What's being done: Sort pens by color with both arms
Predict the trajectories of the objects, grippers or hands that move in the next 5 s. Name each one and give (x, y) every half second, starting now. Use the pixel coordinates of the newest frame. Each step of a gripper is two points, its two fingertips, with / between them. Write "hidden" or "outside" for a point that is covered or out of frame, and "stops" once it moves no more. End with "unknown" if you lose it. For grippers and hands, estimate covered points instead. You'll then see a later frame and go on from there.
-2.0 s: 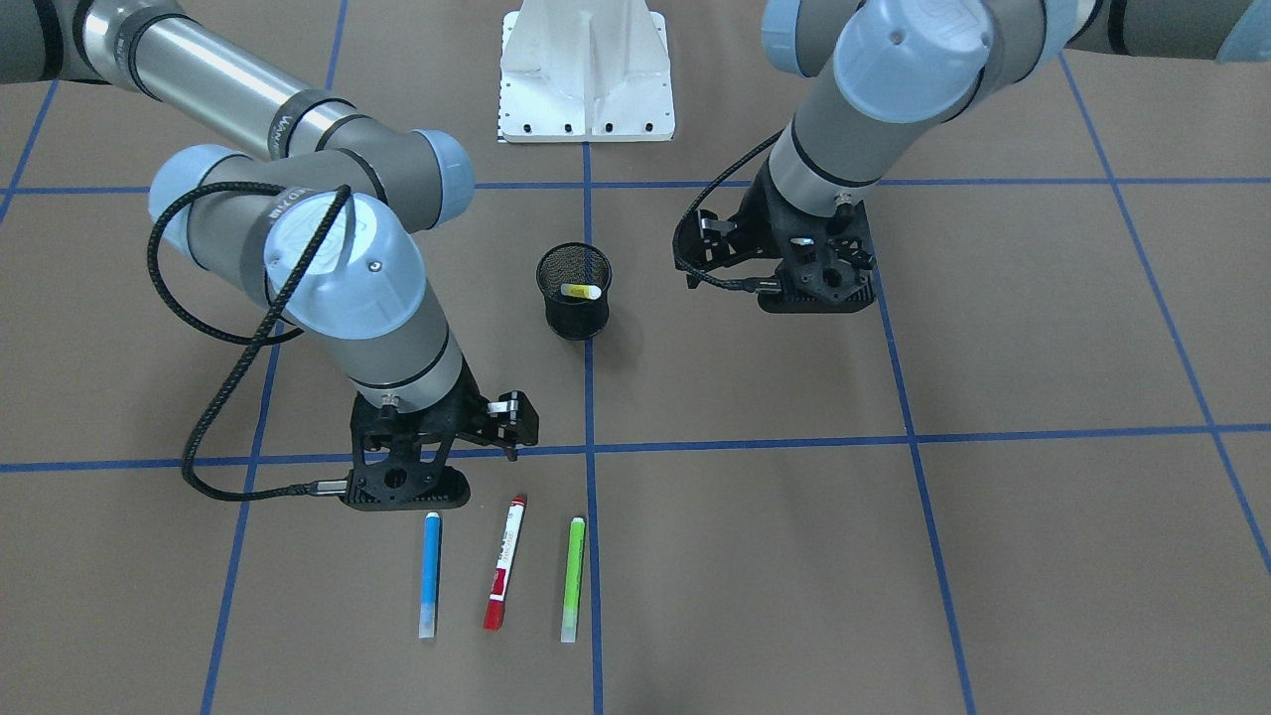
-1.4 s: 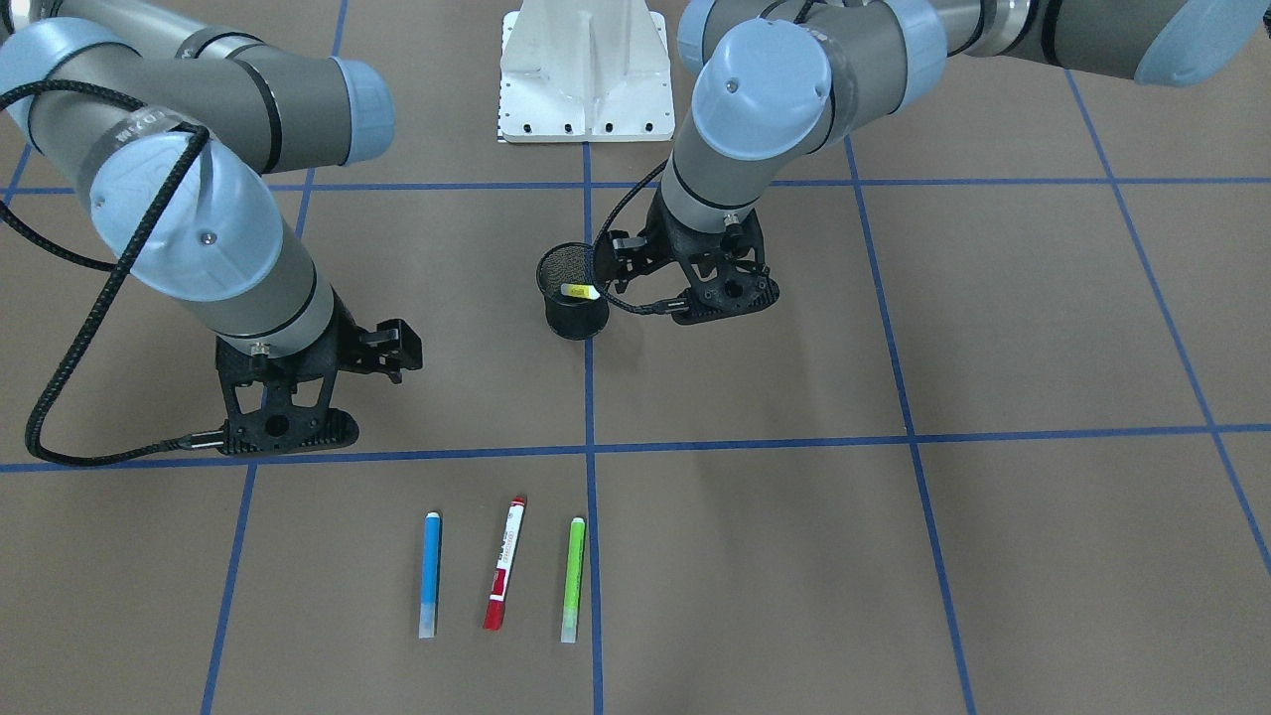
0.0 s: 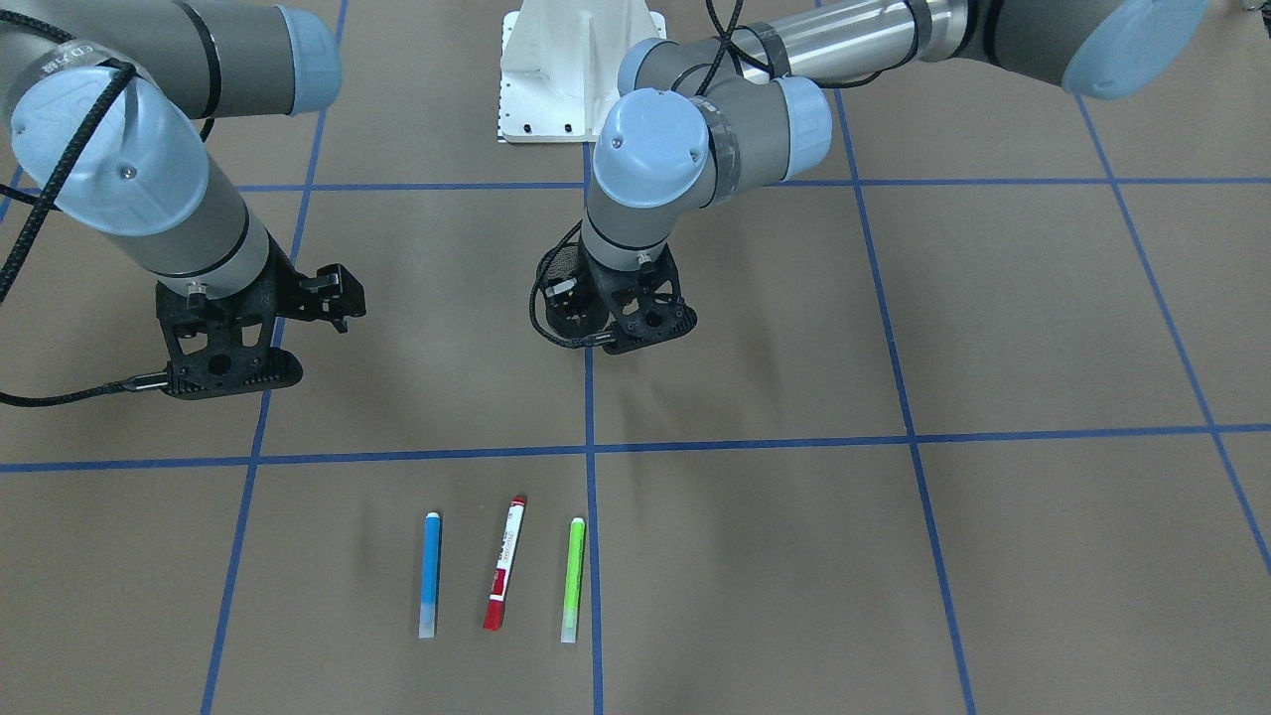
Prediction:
yellow highlighter pen: hidden hidden hidden hidden hidden hidden hidden (582, 266) (600, 347) (621, 441) (650, 522)
robot's left gripper: (615, 311)/(579, 320) (609, 305)/(577, 313) (607, 302)/(579, 309) (607, 299)/(581, 306) (605, 298)/(584, 304) (599, 296)/(586, 299) (602, 266)/(588, 269) (618, 261)/(603, 263) (641, 305)/(625, 305) (673, 405)/(656, 406) (710, 535)/(695, 536)

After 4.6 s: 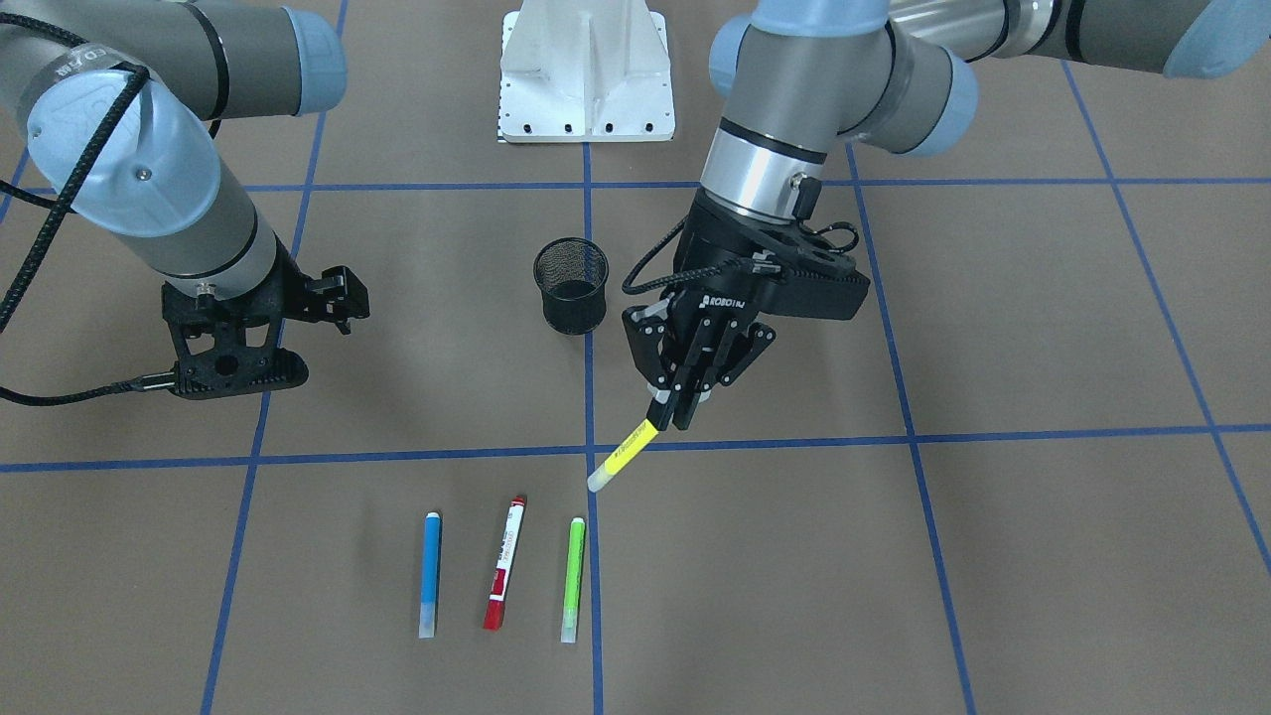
yellow highlighter pen: (624, 455) (654, 533) (685, 612) (652, 601) (645, 586) (643, 569) stops
robot's left gripper: (676, 426)/(660, 426) (714, 545)/(700, 546) (723, 571)/(711, 574) (686, 558)/(674, 561) (682, 558)/(654, 566) (683, 554)/(645, 564) (672, 528)/(605, 537) (698, 460)/(618, 468) (825, 370)/(738, 369) (1082, 352)/(982, 336) outside
robot's right gripper: (342, 325)/(247, 337) (342, 326)/(247, 337) (342, 326)/(247, 337) (345, 325)/(250, 337) (345, 325)/(251, 337) (346, 325)/(251, 337) (347, 324)/(252, 336) (339, 331)/(244, 345) (280, 336)/(179, 350) (118, 328)/(7, 350) outside

